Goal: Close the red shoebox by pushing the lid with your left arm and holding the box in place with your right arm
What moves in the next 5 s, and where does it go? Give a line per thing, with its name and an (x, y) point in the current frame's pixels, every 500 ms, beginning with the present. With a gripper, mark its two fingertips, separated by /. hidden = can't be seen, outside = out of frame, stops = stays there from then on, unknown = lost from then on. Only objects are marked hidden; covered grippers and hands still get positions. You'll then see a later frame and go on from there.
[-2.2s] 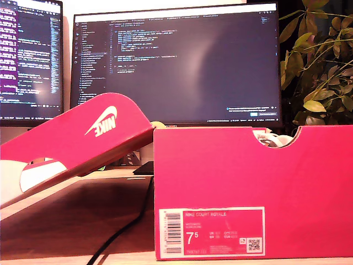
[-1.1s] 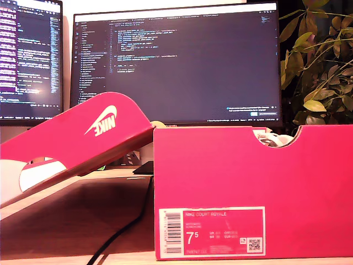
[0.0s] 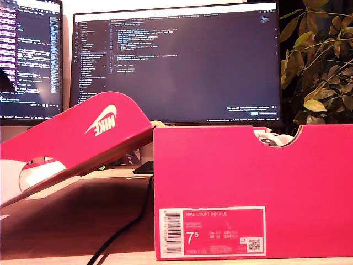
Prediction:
red Nike shoebox: (258, 192) (258, 192) (258, 192) (254, 191) (254, 188) (257, 186) (257, 187) (245, 189) (233, 192) stops
red shoebox lid: (69, 145) (69, 145) (69, 145) (65, 143) (66, 131) (72, 110) (79, 75) (95, 58) (124, 55) (137, 55) (173, 83)
left gripper: (15, 88)/(13, 91) outside outside outside outside (35, 118)/(32, 120) (41, 62)/(38, 65) (63, 26)/(60, 29) outside outside outside
right gripper: outside (332, 142)/(335, 144) (314, 151)/(317, 153) (295, 157)/(299, 159) (297, 157)/(301, 159) (301, 158)/(305, 159) (299, 158)/(303, 160) (289, 157)/(293, 159) (279, 157)/(283, 159) (298, 131)/(302, 132) (312, 108)/(315, 109)

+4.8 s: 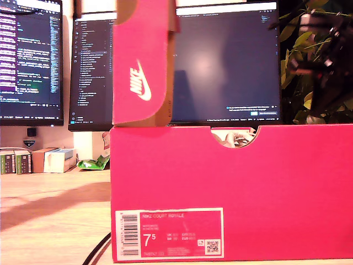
red shoebox lid: (144, 54) (216, 127) (236, 148) stops
left gripper: outside (179, 23)/(176, 27) (150, 57)/(148, 60) (116, 28)/(114, 31) (116, 30)/(114, 34) (109, 26)/(106, 30) (75, 6)/(73, 10) outside outside outside outside
right gripper: (311, 113)/(314, 115) (313, 99)/(317, 101) (319, 71)/(323, 72) (286, 60)/(289, 62) (264, 124)/(268, 125) (265, 114)/(269, 115) (279, 58)/(282, 60) outside outside outside outside

